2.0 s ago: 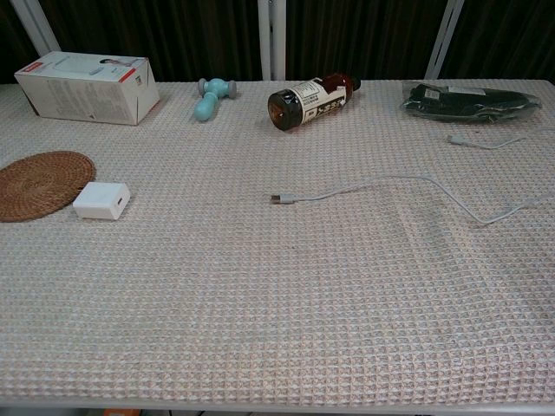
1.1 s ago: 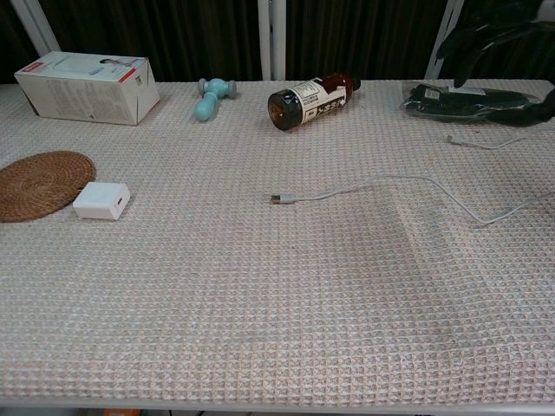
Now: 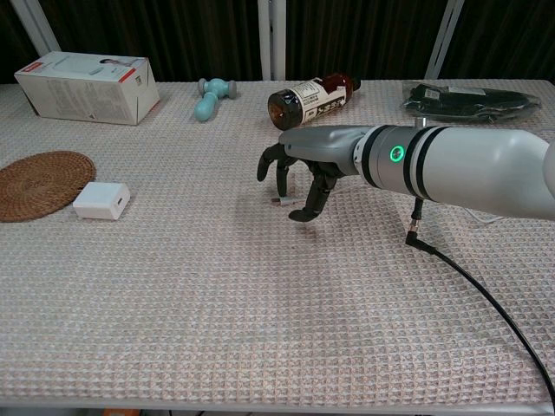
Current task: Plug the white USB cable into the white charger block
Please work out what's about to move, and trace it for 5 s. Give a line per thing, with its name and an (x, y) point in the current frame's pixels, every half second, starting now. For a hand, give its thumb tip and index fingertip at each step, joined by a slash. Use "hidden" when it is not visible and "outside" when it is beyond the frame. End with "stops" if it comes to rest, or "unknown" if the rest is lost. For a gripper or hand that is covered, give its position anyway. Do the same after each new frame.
white USB cable: (430, 181) (436, 185) (436, 185) (436, 185) (436, 185) (437, 185) (438, 185) (440, 177) (462, 153) (484, 140) (487, 142)
left robot hand: outside outside outside outside outside outside outside outside outside (77, 208)/(113, 155) (84, 214)/(112, 177)
right robot hand: (290, 216)/(260, 179) (319, 247)/(277, 206) (330, 209)/(307, 197) (322, 224)/(300, 215) (318, 232)/(297, 224) (315, 231)/(300, 225) (317, 228)/(304, 224) (319, 197)/(309, 189) (352, 131)/(342, 119) (383, 93)/(372, 80) (388, 97)/(379, 84)

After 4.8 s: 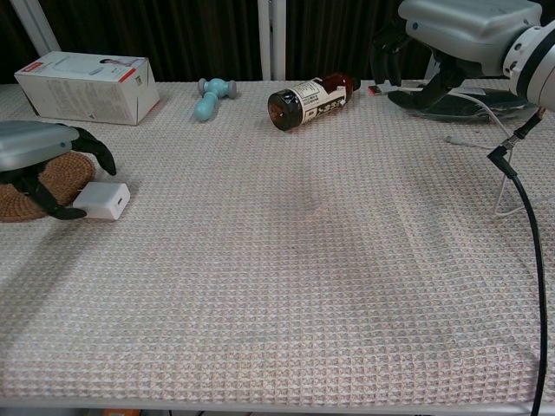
white charger block: (101, 200) (101, 200) (108, 199) (117, 182) (139, 138) (169, 108) (178, 94) (181, 89) (189, 93) (192, 94) (193, 94)
white USB cable: (487, 141) (487, 144) (489, 146) (486, 149) (457, 153) (423, 156) (406, 158) (396, 156) (393, 155) stops
left robot hand: (85, 213)/(114, 173) (83, 215)/(110, 182) (91, 214)/(115, 182) (102, 198)/(121, 166) (127, 155)/(140, 121) (158, 125)/(163, 89) (167, 111)/(167, 74) (170, 105)/(167, 69) (179, 108)/(177, 72) (181, 109)/(180, 73) (183, 110)/(183, 73)
right robot hand: (388, 95)/(379, 82) (388, 101)/(378, 88) (391, 104)/(382, 92) (384, 109)/(375, 97) (334, 112)/(326, 100) (279, 105)/(272, 93) (254, 104)/(250, 91) (240, 104)/(237, 91) (235, 103)/(231, 89) (233, 106)/(231, 93) (231, 108)/(228, 94)

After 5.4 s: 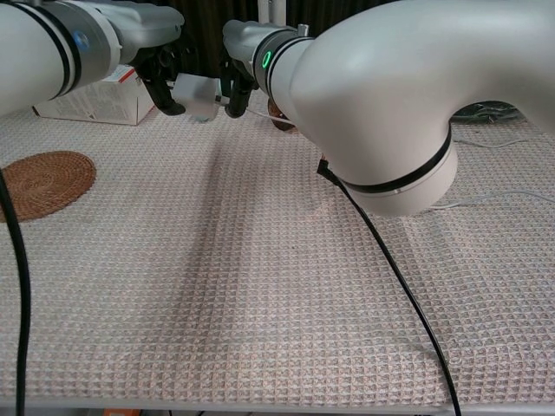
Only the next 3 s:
white charger block: (194, 95) (196, 98) (198, 98) (199, 100) (200, 101) (183, 110) (173, 147)
white USB cable: (388, 158) (388, 158) (387, 158) (387, 158) (387, 158) (383, 164) (376, 175)
left robot hand: (184, 110)/(186, 74) (185, 114)/(190, 75) (186, 114)/(193, 76) (187, 116)/(196, 79) (189, 117)/(197, 79) (173, 125)/(182, 89) (146, 162)/(161, 122)
right robot hand: (228, 109)/(225, 95) (230, 111)/(227, 97) (229, 112)/(226, 98) (229, 113)/(226, 98) (232, 125)/(227, 93) (267, 128)/(255, 52) (357, 110)/(342, 18)

